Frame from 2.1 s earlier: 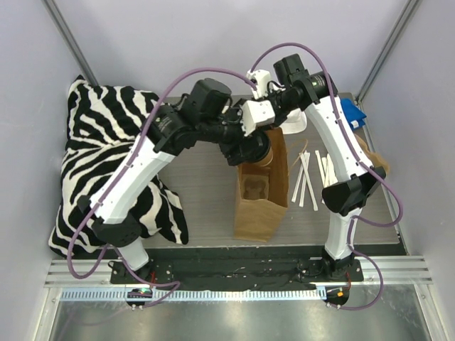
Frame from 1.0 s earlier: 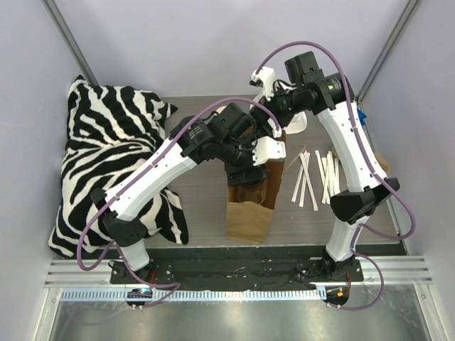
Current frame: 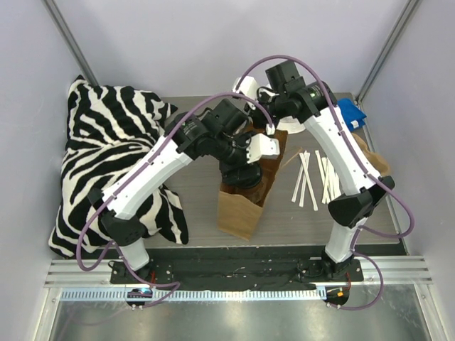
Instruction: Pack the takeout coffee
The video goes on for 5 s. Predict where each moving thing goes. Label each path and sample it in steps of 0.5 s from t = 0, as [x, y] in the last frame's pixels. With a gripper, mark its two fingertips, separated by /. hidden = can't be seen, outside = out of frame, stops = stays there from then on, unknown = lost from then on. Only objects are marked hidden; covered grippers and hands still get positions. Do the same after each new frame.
brown paper bag: [251, 183] [243, 185] [241, 186] [242, 184] [243, 182] [245, 182] [246, 181] [232, 167] [238, 181] [234, 181] [224, 190]
coffee cup with black lid: [249, 178] [245, 174] [239, 176] [235, 176] [230, 166] [231, 171] [231, 174] [231, 179] [232, 186] [239, 193] hidden
robot's left gripper: [243, 162]/[245, 184] [238, 156]/[238, 179] [233, 165]/[233, 187] [231, 164]/[232, 186] [222, 154]/[226, 175] [228, 160]/[230, 181] [226, 165]/[229, 185] [223, 164]/[227, 186] [217, 175]/[221, 197] [225, 169]/[229, 192] [222, 180]/[223, 202]
robot's right gripper: [256, 125]/[256, 125] [261, 143]/[271, 122] [248, 145]/[250, 123] [248, 134]/[248, 134] [265, 140]/[265, 139] [252, 147]/[260, 125] [244, 147]/[246, 140] [247, 139]/[247, 139] [251, 155]/[251, 155] [245, 154]/[245, 154] [239, 161]/[239, 161]

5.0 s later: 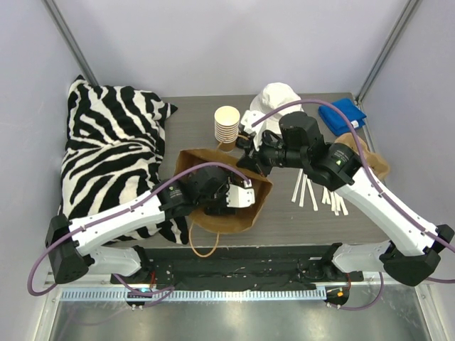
brown paper bag: [223, 191] [223, 191] [223, 192] [223, 193] [223, 193] [222, 193] [224, 186] [228, 174] [234, 162] [236, 158] [235, 158]
robot's left gripper: [221, 180]/[223, 202] [226, 180]/[227, 201] [227, 182]/[228, 203] [229, 181]/[230, 202] [230, 181]/[230, 203] [231, 181]/[231, 202] [232, 178]/[232, 199] [235, 173]/[233, 194] [238, 169]/[235, 189] stops
robot's right gripper: [239, 161]/[239, 161] [238, 162]/[238, 162] [237, 163]/[237, 163] [236, 164]/[236, 164] [236, 165]/[236, 165] [232, 165]/[232, 165] [232, 161]/[232, 161] [233, 150]/[233, 150] [237, 137]/[237, 137] [239, 132]/[239, 132] [238, 130]/[238, 130]

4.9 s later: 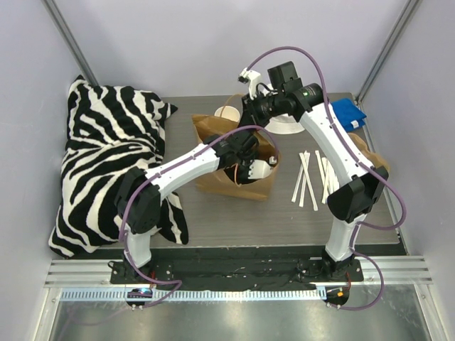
brown paper bag: [235, 158] [235, 158] [236, 159] [236, 160] [235, 161] [234, 163] [234, 166] [234, 169] [233, 170] [233, 160] [234, 144]
robot's left gripper: [238, 168]/[235, 187] [239, 166]/[236, 185] [240, 166]/[237, 186] [241, 164]/[238, 188] [241, 166]/[238, 191] [240, 167]/[236, 191] [241, 168]/[235, 193] [246, 158]/[240, 185] [247, 144]/[244, 173] [228, 125]/[235, 154] [190, 97]/[212, 112]
robot's right gripper: [238, 131]/[238, 131] [238, 130]/[238, 130] [238, 129]/[238, 129] [239, 131]/[239, 131] [239, 132]/[239, 132] [239, 131]/[239, 131] [242, 129]/[242, 129] [243, 130]/[243, 130] [244, 129]/[244, 129] [246, 124]/[246, 124] [244, 110]/[244, 110]

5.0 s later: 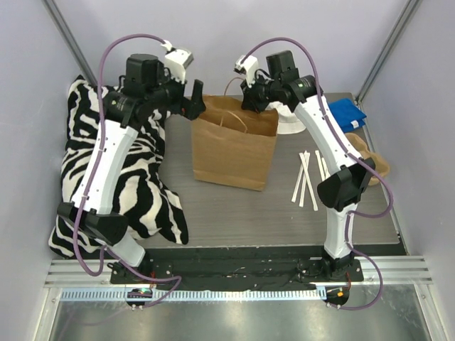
brown paper bag: [234, 142] [230, 139] [226, 136] stops
robot's left gripper: [182, 95]/[206, 107] [163, 103]/[188, 109] [147, 107]/[171, 106] [142, 122]/[164, 118] [144, 129]/[165, 124] [142, 133]/[163, 128] stops
robot's right gripper: [243, 106]/[243, 106] [241, 100]/[242, 99] [235, 96]/[250, 84] [292, 89]/[310, 82] [305, 166]/[314, 163] [299, 167]/[304, 164] [300, 161]/[305, 159] [302, 163]/[306, 161] [305, 163]/[306, 163] [306, 162]/[306, 162] [300, 153]/[300, 153]

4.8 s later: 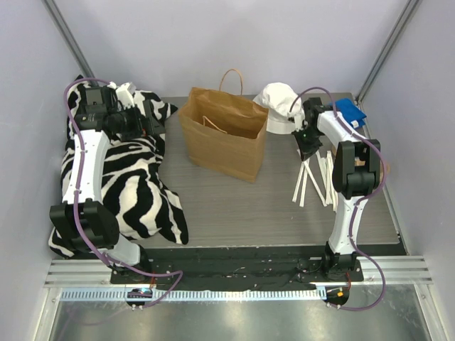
white wrapped straw: [312, 178] [312, 178] [311, 178] [311, 178] [312, 177] [313, 177] [314, 178] [318, 161] [309, 96] [285, 63] [261, 85]
white wrapped straw: [300, 176] [300, 176] [300, 176] [300, 176] [300, 176] [303, 177] [307, 178] [318, 179] [326, 178] hidden hidden
white wrapped straw: [305, 180] [305, 180] [305, 180] [305, 180] [305, 180] [308, 179] [311, 179] [321, 180] [329, 180] hidden hidden
robot's left gripper: [144, 135]/[165, 130] [145, 137]/[165, 132] [145, 138]/[165, 134] [145, 138]/[165, 135] [145, 138]/[165, 135] [145, 139]/[165, 136] [145, 141]/[165, 138] [145, 141]/[165, 138] [138, 137]/[159, 133] [141, 140]/[160, 135] [143, 144]/[162, 139]
robot's right gripper: [304, 160]/[304, 160] [297, 155]/[297, 155] [307, 174]/[312, 173] [309, 176]/[315, 174] [313, 178]/[313, 178] [289, 162]/[289, 162] [290, 174]/[290, 174] [323, 175]/[323, 175] [317, 96]/[317, 96] [262, 34]/[262, 34] [206, 90]/[206, 90]

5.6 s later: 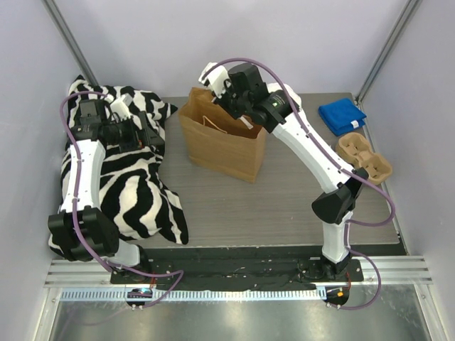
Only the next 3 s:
white wrapped straw: [232, 111] [235, 120] hidden hidden hidden hidden hidden
robot's left gripper: [145, 146]/[163, 140] [144, 147]/[163, 142] [144, 148]/[163, 143] [141, 141]/[161, 138] [147, 135]/[166, 135] [166, 157]/[188, 164] [154, 172]/[179, 178]
robot's right gripper: [227, 104]/[227, 104] [231, 116]/[231, 116] [230, 122]/[236, 115] [222, 110]/[241, 91] [282, 90]/[310, 81] [306, 153]/[333, 148] [312, 176]/[339, 171]

